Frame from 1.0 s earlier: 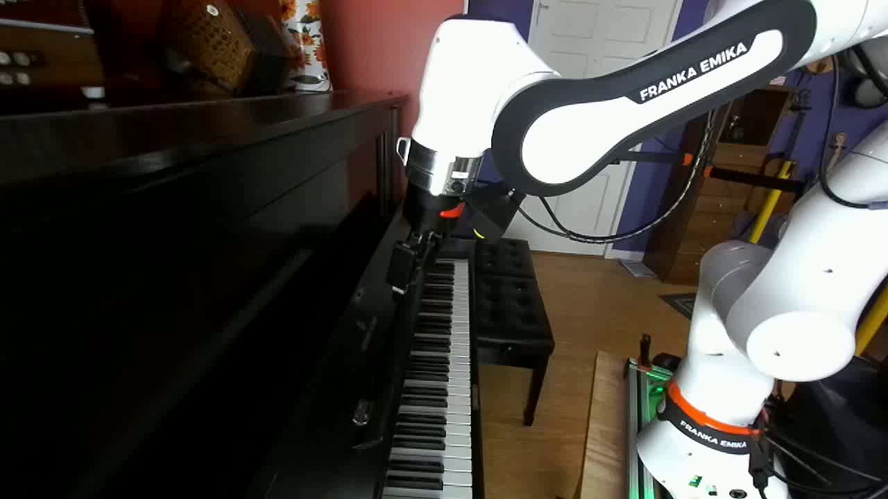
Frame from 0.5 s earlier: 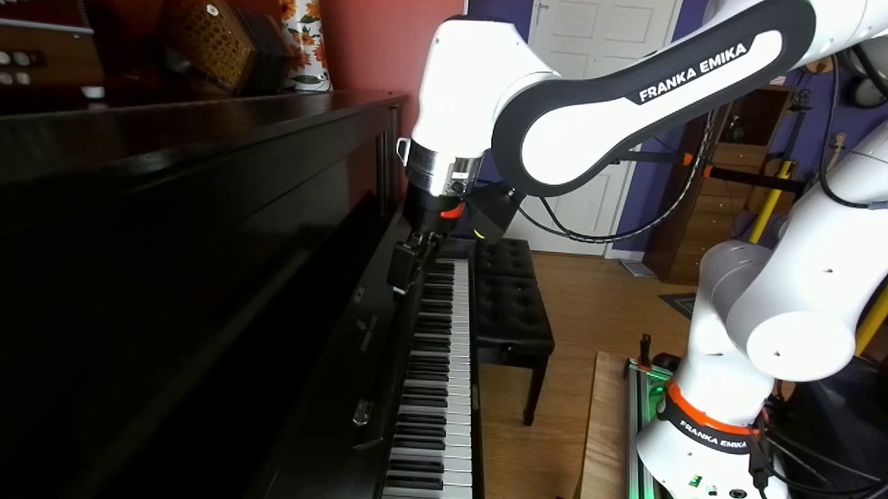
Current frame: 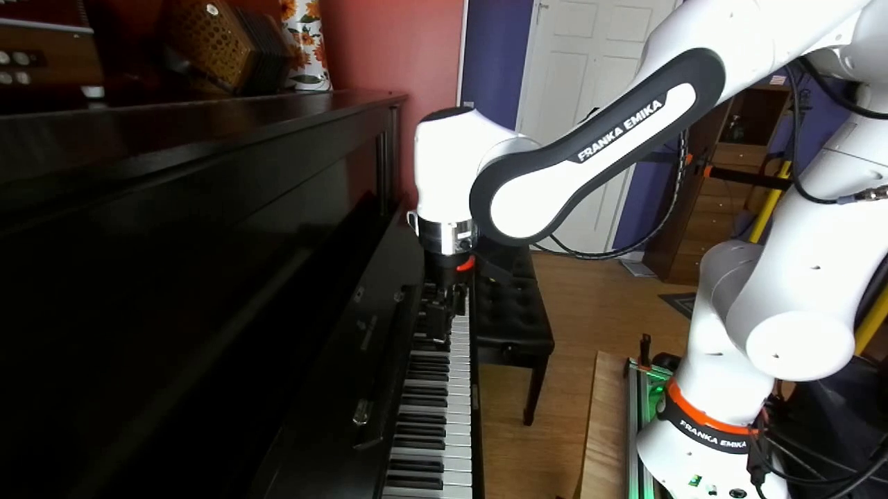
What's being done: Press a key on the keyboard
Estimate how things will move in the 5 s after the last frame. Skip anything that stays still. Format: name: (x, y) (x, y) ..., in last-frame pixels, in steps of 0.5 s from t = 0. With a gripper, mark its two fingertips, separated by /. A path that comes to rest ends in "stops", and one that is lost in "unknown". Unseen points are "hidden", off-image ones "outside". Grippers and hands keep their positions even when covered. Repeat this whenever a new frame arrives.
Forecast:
gripper: (458, 315)/(443, 348) (477, 359)/(477, 394) (480, 387)/(482, 423) (476, 384)/(476, 418) (471, 398)/(471, 411) (468, 407)/(468, 407) stops

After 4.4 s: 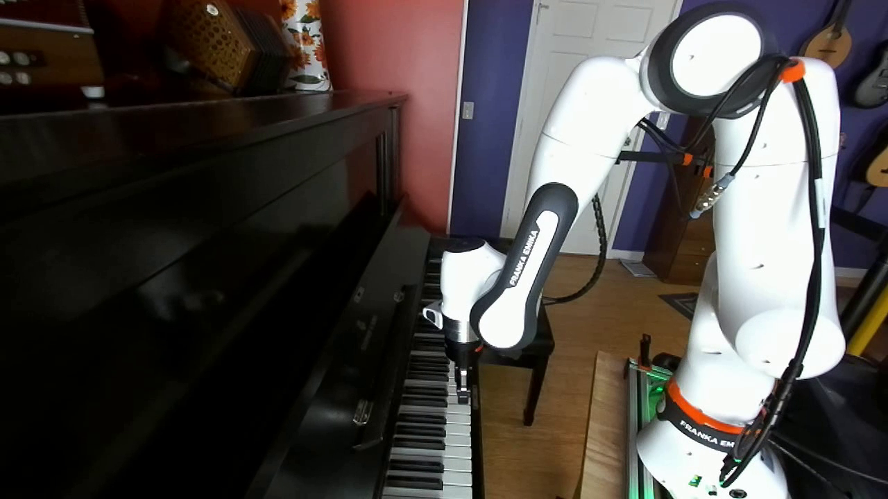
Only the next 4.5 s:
gripper: (462, 403)/(462, 404) (462, 404)/(462, 404) (462, 406)/(462, 406) (462, 406)/(462, 406) (460, 403)/(460, 404) (454, 396)/(454, 397) (451, 377)/(451, 397) (454, 355)/(452, 386) (454, 336)/(448, 368) (456, 319)/(448, 351)

